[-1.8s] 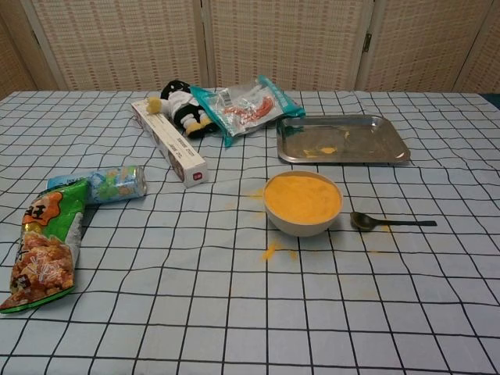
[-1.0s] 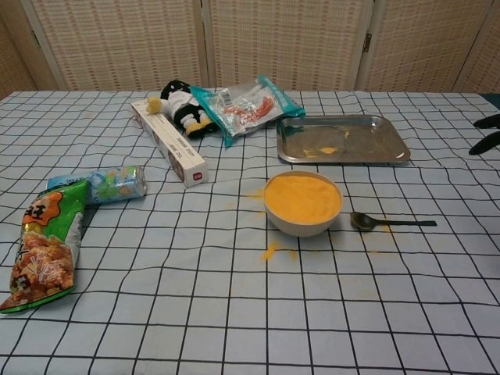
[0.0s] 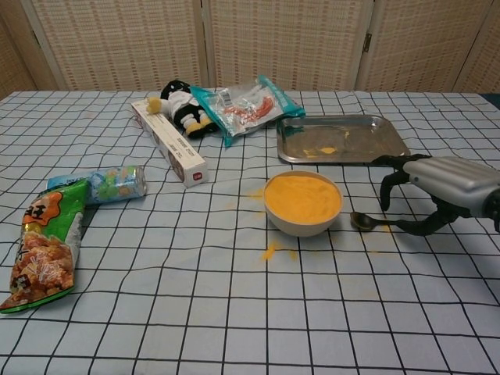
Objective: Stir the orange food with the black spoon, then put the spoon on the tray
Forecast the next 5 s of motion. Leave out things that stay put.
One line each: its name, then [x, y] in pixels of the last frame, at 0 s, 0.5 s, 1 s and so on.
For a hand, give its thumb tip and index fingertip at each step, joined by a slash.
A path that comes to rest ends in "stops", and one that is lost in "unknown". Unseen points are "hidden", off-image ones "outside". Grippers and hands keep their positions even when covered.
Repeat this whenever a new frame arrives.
black spoon: [388, 223] [388, 223] [390, 225] [393, 220] [387, 195] [342, 175] [312, 186] [309, 188] stops
right five-fingered robot hand: [396, 223]/[384, 209] [384, 228]/[378, 218] [381, 229]/[378, 221] [382, 223]/[381, 217] [375, 198]/[375, 193] [330, 178]/[330, 173] [332, 166]/[318, 155] [340, 154]/[328, 147] [340, 156]/[333, 155] [339, 160]/[335, 162] [337, 160]/[333, 163]

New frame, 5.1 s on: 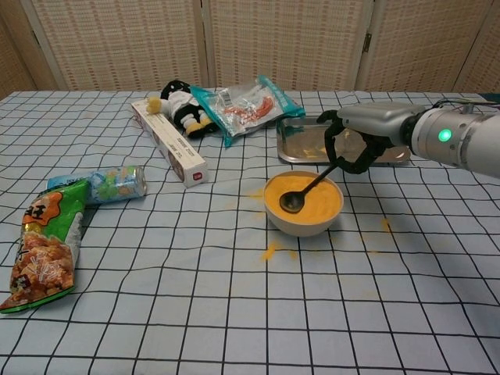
black spoon: [308, 189] [307, 187] [311, 187] [313, 187] [306, 180] [303, 159] [309, 173] [319, 179] [310, 180] [314, 176] [323, 173]
right five-fingered robot hand: [337, 160]/[333, 163] [338, 162]/[335, 164] [339, 164]/[335, 165] [339, 165]/[335, 166] [338, 159]/[335, 159] [337, 138]/[334, 136] [343, 148]/[340, 148] [353, 153]/[349, 153] [342, 154]/[339, 154] [346, 149]/[343, 149] [357, 145]/[354, 145]

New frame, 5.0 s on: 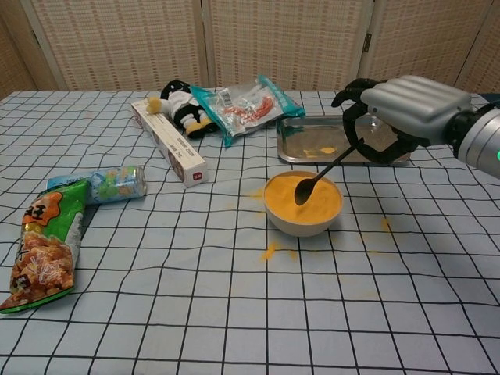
black spoon: [323, 173] [325, 186] [314, 170] [322, 188] [317, 187] [313, 172] [309, 169] [313, 180] [310, 167] [312, 146] [336, 127]
right five-fingered robot hand: [357, 145]/[354, 145] [355, 157]/[352, 157] [348, 144]/[345, 143] [355, 160]/[352, 160] [346, 159]/[344, 159] [348, 148]/[345, 148] [341, 151]/[337, 150] [345, 155]/[342, 155] [345, 142]/[342, 141] [349, 129]/[346, 126] [370, 118]/[369, 113]

